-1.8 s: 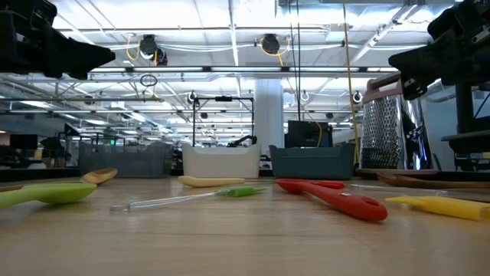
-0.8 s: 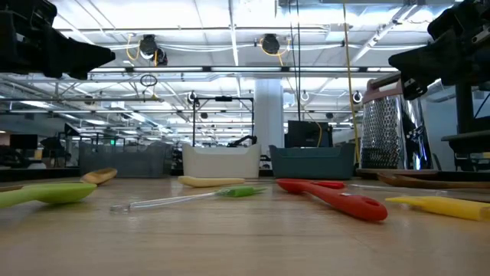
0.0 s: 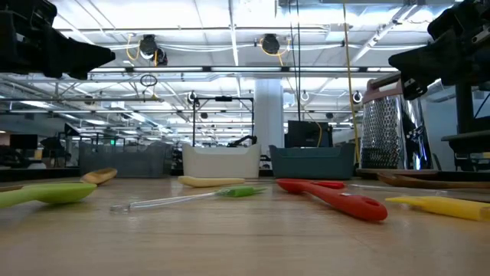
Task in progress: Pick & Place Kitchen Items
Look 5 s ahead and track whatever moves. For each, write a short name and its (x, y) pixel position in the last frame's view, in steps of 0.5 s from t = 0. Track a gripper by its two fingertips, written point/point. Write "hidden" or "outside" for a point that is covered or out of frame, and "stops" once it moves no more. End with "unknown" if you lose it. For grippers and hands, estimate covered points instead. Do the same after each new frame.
robot's left gripper: (115, 54)/(110, 51) (115, 54)/(110, 51) (115, 53)/(110, 50) (115, 54)/(110, 50) (117, 39)/(113, 31) (135, 6)/outside (193, 18)/(193, 11) (215, 111)/(221, 107) (225, 155)/(233, 153) (218, 181)/(227, 181) (213, 186)/(221, 187)
robot's right gripper: (393, 70)/(392, 70) (393, 70)/(392, 70) (391, 60)/(391, 61) (386, 37)/(386, 37) (372, 64)/(371, 66) (363, 57)/(360, 61) stops

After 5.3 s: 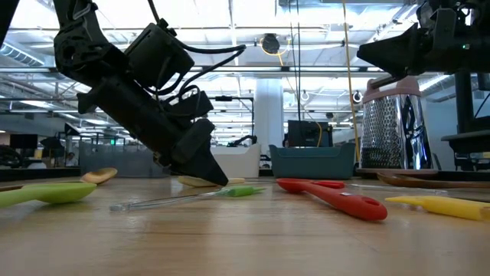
knife with cream handle: (222, 182) (219, 180) (216, 163) (196, 123) (165, 104) (124, 104) (102, 115) (112, 125) (122, 135) (133, 140) (134, 142)
gray plastic bin: (126, 159) (126, 159) (126, 159) (126, 159) (126, 159) (126, 159) (126, 159) (128, 159) (130, 159) (137, 160) (139, 160)
robot's left gripper: (211, 188)/(218, 190) (212, 185)/(214, 186) (214, 159)/(217, 159) (190, 119)/(192, 119) (160, 102)/(162, 103) (117, 99)/(119, 100) (102, 112)/(103, 113) (121, 128)/(121, 129) (116, 136)/(115, 138) (133, 138)/(133, 139) (133, 138)/(133, 140)

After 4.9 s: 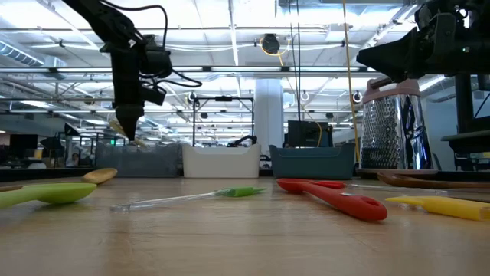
knife with cream handle: (135, 141) (132, 147) (133, 149) (134, 150) (133, 150) (130, 152) stops
robot's left gripper: (134, 138)/(134, 140) (129, 146)/(129, 147) (131, 147)/(131, 149) (132, 148)/(133, 149) (129, 148)/(130, 150) (121, 153)/(123, 156) (126, 142)/(128, 145) (143, 123)/(147, 123) (134, 109)/(140, 105) (58, 83)/(63, 75) outside
robot's right gripper: (361, 61)/(359, 65) (361, 61)/(359, 65) (361, 61)/(359, 65) (361, 61)/(359, 65) (361, 61)/(359, 65) (361, 61)/(359, 65) (361, 61)/(359, 65) (361, 58)/(359, 62) (360, 53)/(357, 58) (344, 53)/(342, 61) (313, 28)/(313, 38)

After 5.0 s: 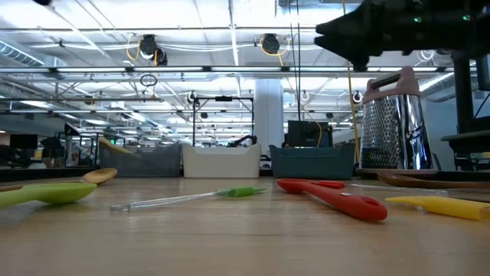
knife with cream handle: hidden hidden hidden hidden hidden hidden hidden hidden (61, 107) (79, 111) (100, 117)
robot's left gripper: outside outside outside outside outside outside outside outside (33, 105)/(33, 105) (84, 114)/(84, 115) (105, 119)/(105, 120)
robot's right gripper: (313, 28)/(313, 38) (296, 32)/(297, 42) (296, 30)/(297, 41) (296, 30)/(297, 41) (296, 30)/(297, 41) (296, 30)/(297, 41) (296, 31)/(297, 41) (296, 31)/(297, 41) (296, 33)/(297, 43) stops

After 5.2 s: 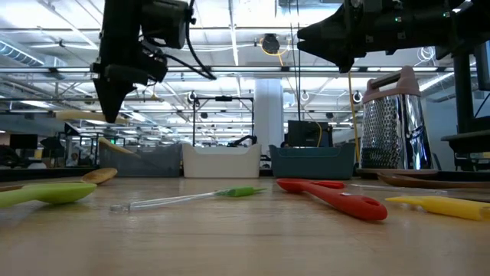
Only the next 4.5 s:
knife with cream handle: (108, 119) (109, 122) (106, 124) (132, 102) (136, 121) (136, 136) (136, 148) (140, 152) stops
robot's left gripper: (103, 119)/(103, 120) (102, 122)/(102, 123) (99, 124)/(100, 125) (134, 99)/(135, 100) (128, 123)/(129, 123) (127, 136)/(127, 137) (128, 147)/(129, 148) (135, 150)/(135, 151) (136, 147)/(136, 149) (138, 145)/(138, 149)

